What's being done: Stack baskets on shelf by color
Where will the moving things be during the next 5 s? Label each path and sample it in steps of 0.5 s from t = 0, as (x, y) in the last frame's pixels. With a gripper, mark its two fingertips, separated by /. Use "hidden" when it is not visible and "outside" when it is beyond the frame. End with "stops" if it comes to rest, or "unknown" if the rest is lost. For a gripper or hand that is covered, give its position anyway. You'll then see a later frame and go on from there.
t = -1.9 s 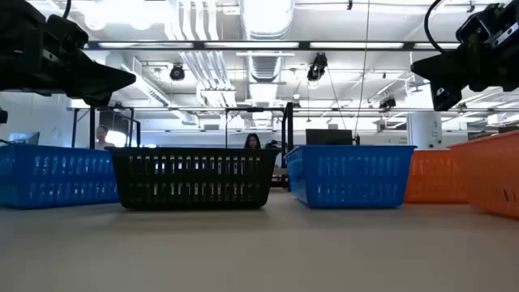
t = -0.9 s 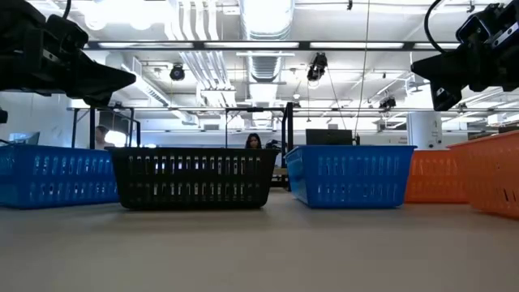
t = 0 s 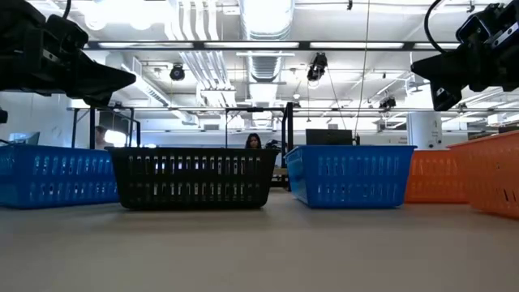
blue plastic basket: (58, 176) (58, 176) (58, 176) (58, 176) (58, 176) (58, 176) (58, 176) (58, 176) (69, 157) (149, 104) (152, 128)
robot's left gripper: (133, 88)/(133, 88) (133, 88)/(133, 88) (133, 88)/(133, 88) (133, 29)/(132, 29) (154, 58)/(154, 58) (56, 120)/(55, 120) (19, 140)/outside (14, 169)/outside (37, 159)/(36, 159) (164, 78)/(164, 78) (150, 134)/(150, 134)

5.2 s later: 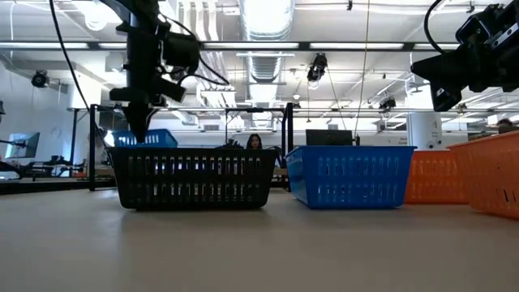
blue plastic basket: (144, 146) (139, 150) (135, 154) stops
black plastic basket: (193, 178) (193, 178) (193, 178) (193, 178) (193, 178) (204, 168) (215, 158) (208, 153) (195, 150) (191, 150) (191, 153)
robot's left gripper: (141, 142)/(141, 142) (130, 147)/(129, 148) (137, 141)/(133, 143) (128, 113)/(120, 113) (141, 113)/(120, 116) (150, 172)/(110, 180) (155, 166)/(154, 167) (205, 85)/(205, 85) (193, 137)/(193, 137) (190, 150)/(190, 150) (193, 143)/(192, 146)

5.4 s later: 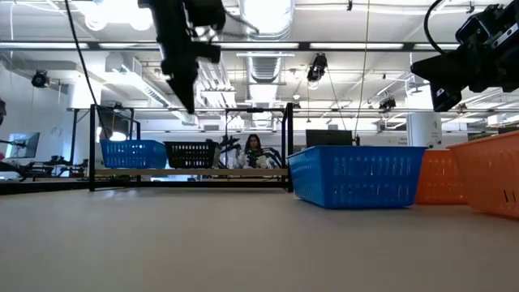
orange plastic basket: (442, 176) (442, 176) (442, 176) (442, 176) (442, 176) (442, 176) (442, 176) (376, 97) (302, 80) (246, 131) (250, 155)
robot's left gripper: (193, 110)/(192, 112) (260, 61)/(262, 58) (291, 68)/(296, 63) (292, 77)/(296, 75) (279, 91)/(283, 93) (280, 88)/(285, 87) (280, 82)/(285, 81) (238, 34)/(241, 33) (169, 71)/(169, 69) (160, 77)/(159, 74) (160, 78)/(159, 75)
robot's right gripper: (412, 80)/(412, 80) (412, 80)/(412, 80) (412, 80)/(412, 80) (413, 54)/(413, 54) (395, 73)/(390, 80) (457, 117)/(440, 123) (472, 171)/(460, 169) (419, 109)/(419, 109) (260, 47)/(260, 47) (252, 127)/(252, 127) (258, 148)/(258, 148)

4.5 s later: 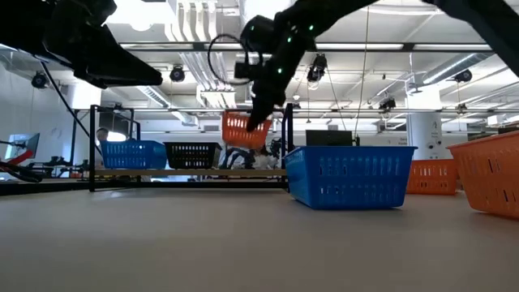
blue plastic basket: (349, 177) (349, 177) (349, 177) (349, 177) (349, 177) (349, 177) (349, 177) (349, 177) (343, 164) (272, 102) (192, 87)
orange plastic basket: (246, 131) (250, 155) stops
robot's left gripper: (160, 77)/(159, 74) (160, 78)/(159, 75) (160, 79)/(159, 76) (158, 83)/(157, 81) (172, 56)/(169, 53) (274, 75)/(267, 75) (309, 135)/(273, 139) (308, 155)/(279, 170) (292, 168)/(287, 170) (260, 88)/(260, 88) (175, 67)/(175, 67)
robot's right gripper: (252, 127)/(252, 127) (258, 148)/(258, 148) (259, 113)/(259, 112) (319, 76)/(312, 80) (415, 113)/(406, 115) (396, 148)/(395, 145) (397, 126)/(396, 125) (419, 103)/(417, 103) (408, 97)/(408, 95) (411, 108)/(411, 105) (391, 94)/(392, 91)

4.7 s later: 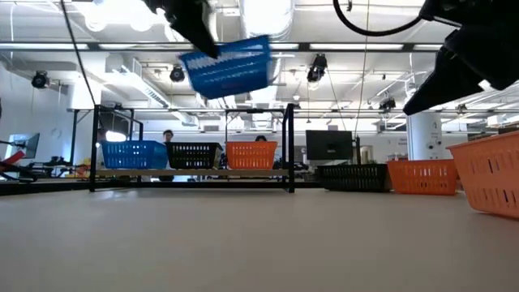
blue plastic basket: (227, 67) (169, 101) (143, 115) (139, 115) (135, 125) (137, 138) (135, 151) stops
orange plastic basket: (423, 177) (423, 177) (423, 177) (423, 177) (423, 177) (423, 177) (423, 177) (423, 177) (423, 177) (416, 165) (408, 154)
black plastic basket: (354, 178) (354, 178) (354, 178) (354, 178) (354, 178) (354, 178) (354, 178) (354, 178) (354, 178) (344, 178) (334, 178)
robot's left gripper: (216, 58)/(216, 58) (163, 84)/(163, 84) (168, 116)/(168, 116) (156, 105)/(156, 105) (155, 117)/(156, 117) (158, 123)/(160, 124) (161, 120)/(167, 122) (169, 110)/(173, 110) (223, 62)/(223, 57) (222, 82)/(221, 78) (225, 96)/(224, 92)
robot's right gripper: (407, 110)/(408, 107) (389, 94)/(391, 90) (392, 100)/(393, 95) (390, 98)/(391, 94) (390, 98)/(391, 94) (390, 98)/(391, 94) (390, 98)/(391, 94) (400, 109)/(400, 105) (406, 113)/(407, 110) (406, 144)/(408, 142) (416, 172)/(415, 171)

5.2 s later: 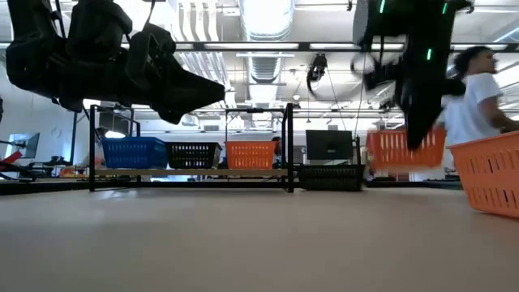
orange plastic basket: (405, 149) (334, 132) (263, 115) (251, 122) (252, 136) (252, 147) (252, 152) stops
robot's left gripper: (225, 96)/(224, 92) (222, 92)/(221, 86) (181, 53)/(177, 45) (174, 66)/(170, 59) (176, 68)/(172, 62) (176, 71)/(172, 64) (174, 78)/(170, 72) (184, 84)/(180, 79) (213, 89)/(210, 84) (256, 82)/(255, 79) (251, 93)/(250, 91)
robot's right gripper: (408, 141)/(408, 141) (314, 17)/(314, 17) (250, 91)/(250, 91) (255, 120)/(255, 120) (258, 127)/(258, 127) (253, 113)/(254, 112) (303, 80)/(299, 82) (494, 97)/(491, 100) (492, 122)/(491, 124) (391, 129)/(391, 124) (351, 150)/(349, 146)

